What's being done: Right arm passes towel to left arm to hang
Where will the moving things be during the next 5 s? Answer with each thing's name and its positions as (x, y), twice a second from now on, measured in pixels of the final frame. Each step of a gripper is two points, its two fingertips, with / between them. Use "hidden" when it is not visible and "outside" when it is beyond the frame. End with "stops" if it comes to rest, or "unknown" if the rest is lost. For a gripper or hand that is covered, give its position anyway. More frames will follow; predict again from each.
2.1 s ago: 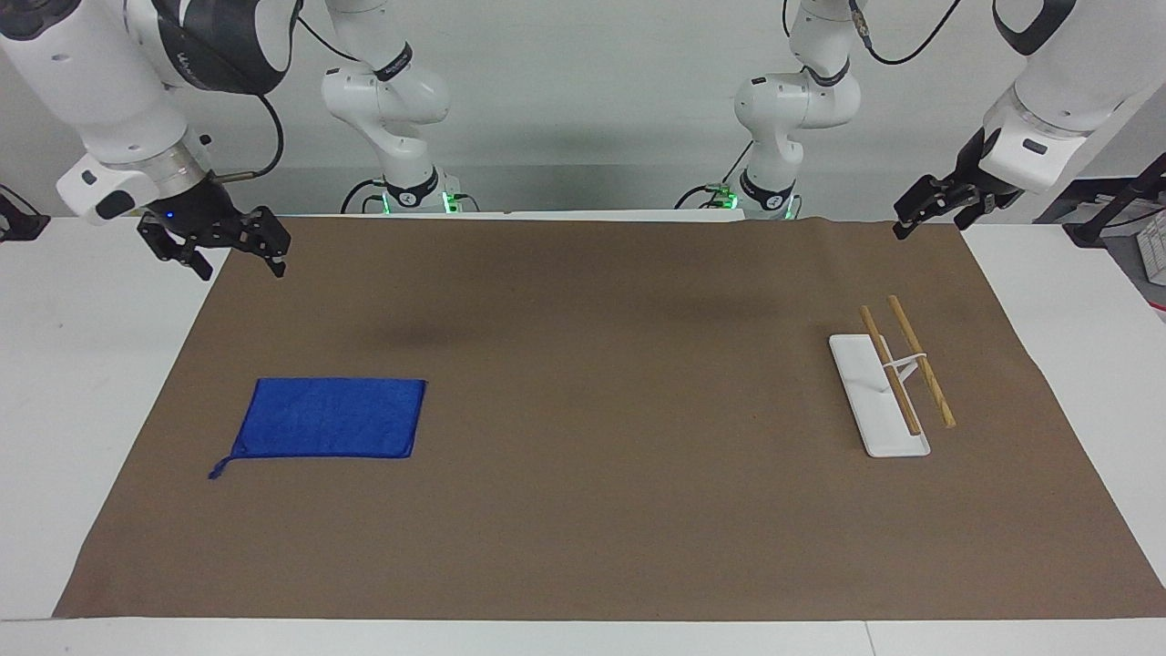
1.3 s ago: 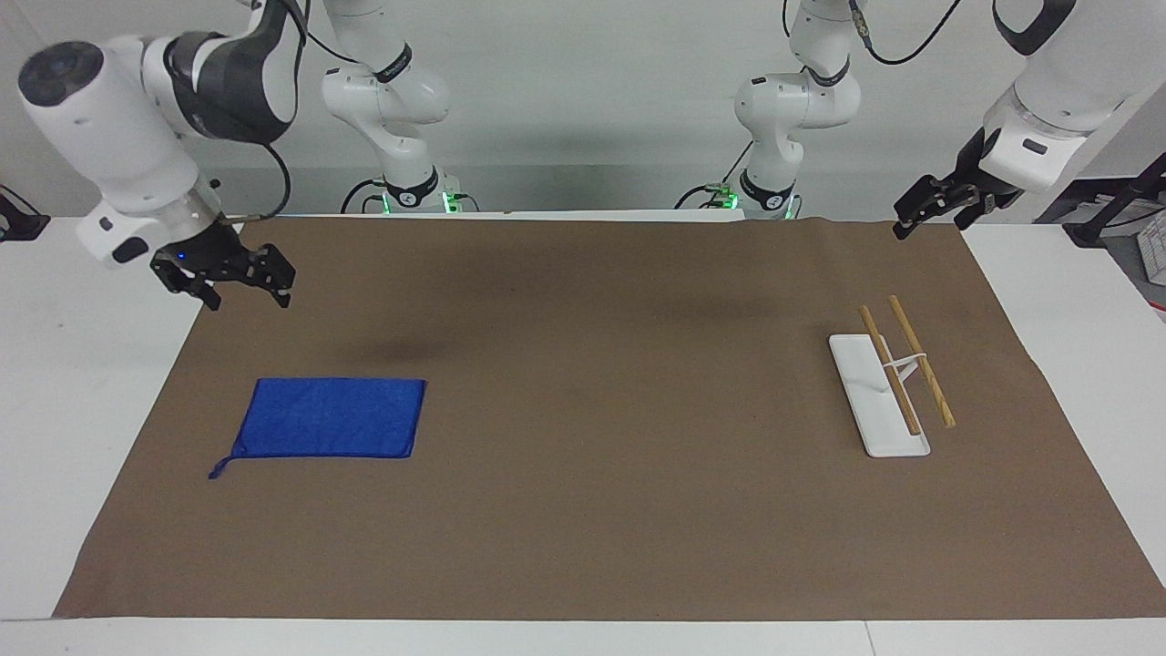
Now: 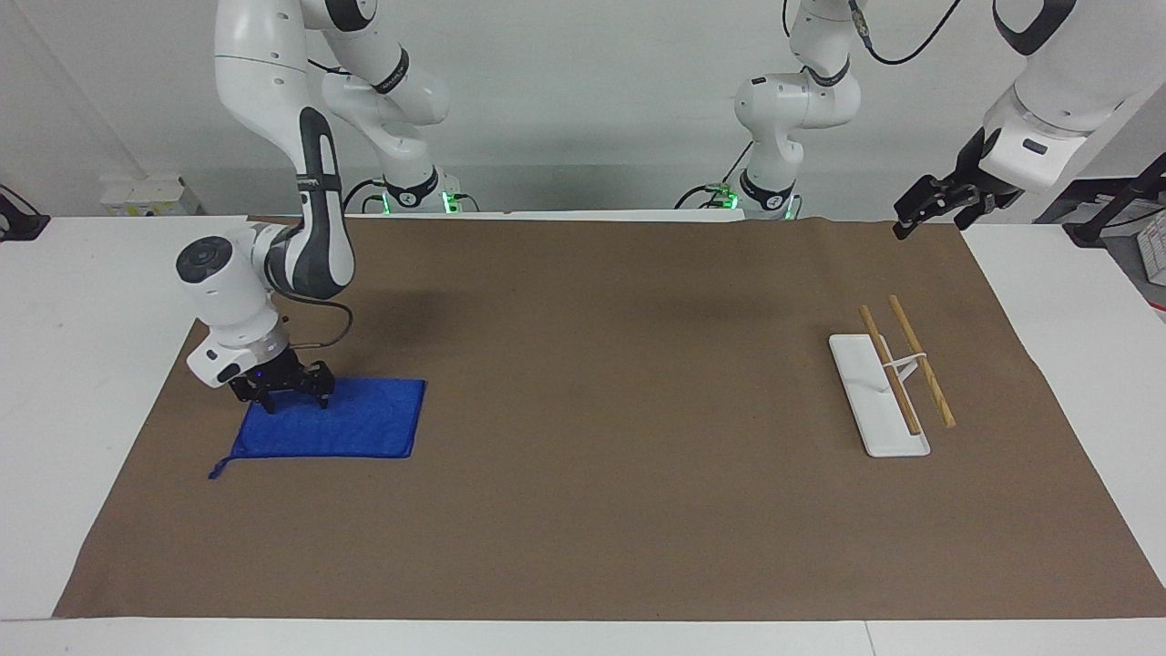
blue towel: (330, 419) (328, 417) (336, 412) (401, 375) (532, 331) (638, 309) (673, 303) (666, 302) stops
robot's left gripper: (903, 233)/(960, 223) (903, 233)/(960, 223) (903, 233)/(960, 223) (903, 233)/(960, 223) (903, 233)/(960, 223) (903, 237)/(956, 222) (837, 305)/(837, 265) (748, 335)/(733, 289) (698, 341)/(691, 295) (686, 334)/(682, 311) (689, 327)/(688, 325)
robot's right gripper: (273, 411)/(324, 406) (282, 412)/(319, 408) (310, 407)/(313, 406) (366, 353)/(369, 353) (525, 297)/(527, 299) (634, 278)/(635, 280) (652, 278)/(654, 280) stops

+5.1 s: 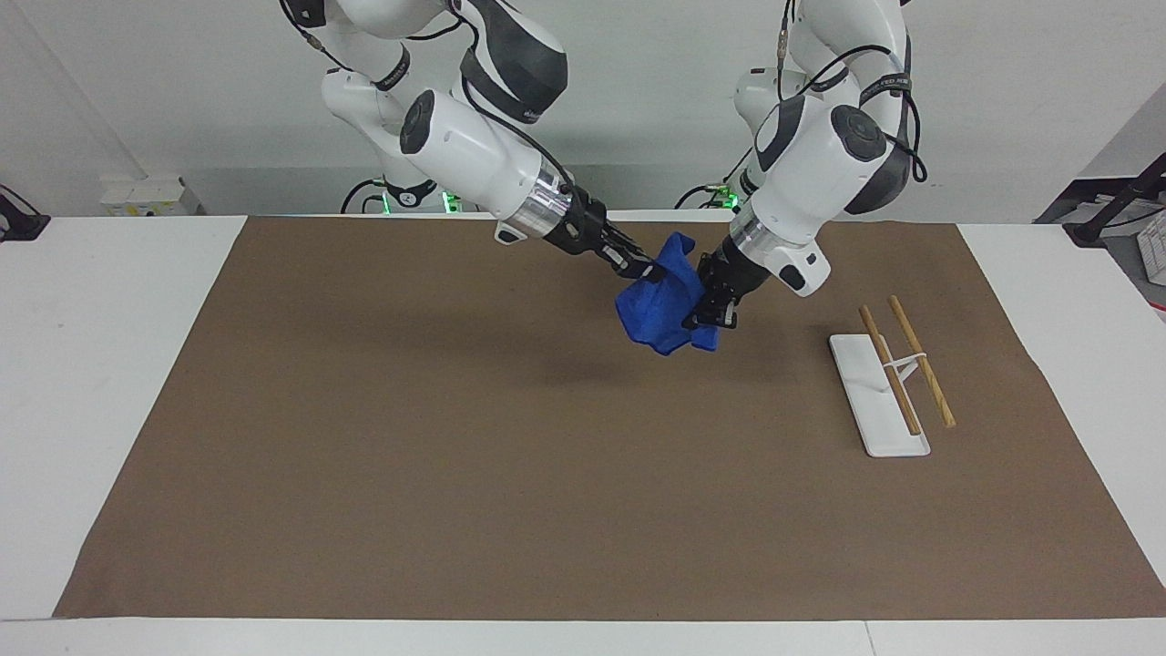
blue towel: (663, 304) (662, 306) (725, 359) (819, 386) (893, 383) (928, 376) (940, 372) (920, 375) (906, 384) stops
robot's left gripper: (689, 327)/(688, 325) (690, 328)/(689, 327) (737, 349)/(737, 347) (830, 375)/(829, 373) (924, 371)/(923, 370) (975, 365)/(974, 364) (999, 365)/(998, 363) (972, 365)/(969, 360) (1022, 364)/(998, 330) (1016, 309)/(1027, 273) (937, 235)/(987, 219)
robot's right gripper: (658, 274)/(659, 276) (641, 272)/(657, 284) (522, 308)/(573, 315) (303, 334)/(363, 334) (221, 301)/(288, 305) (227, 297)/(294, 299) stops

